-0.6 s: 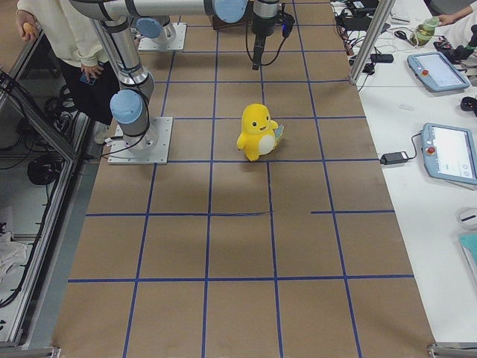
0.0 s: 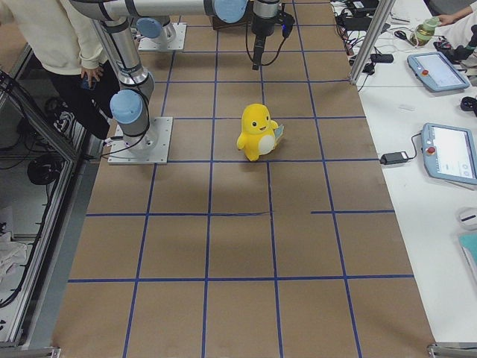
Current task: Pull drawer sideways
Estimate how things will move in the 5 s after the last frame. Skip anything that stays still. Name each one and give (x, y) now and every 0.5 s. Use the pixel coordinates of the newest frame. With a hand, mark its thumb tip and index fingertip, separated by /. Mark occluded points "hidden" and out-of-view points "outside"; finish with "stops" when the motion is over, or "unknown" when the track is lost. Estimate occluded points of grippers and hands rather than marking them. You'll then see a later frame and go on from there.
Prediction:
human hand on the right: (82, 77)/(89, 86) (68, 109)/(76, 118) (53, 141)/(62, 150) (47, 158)/(56, 167) (48, 160)/(59, 168) (50, 163)/(61, 170) (42, 174)/(54, 181) (31, 188)/(42, 196) (19, 202)/(31, 211) outside outside

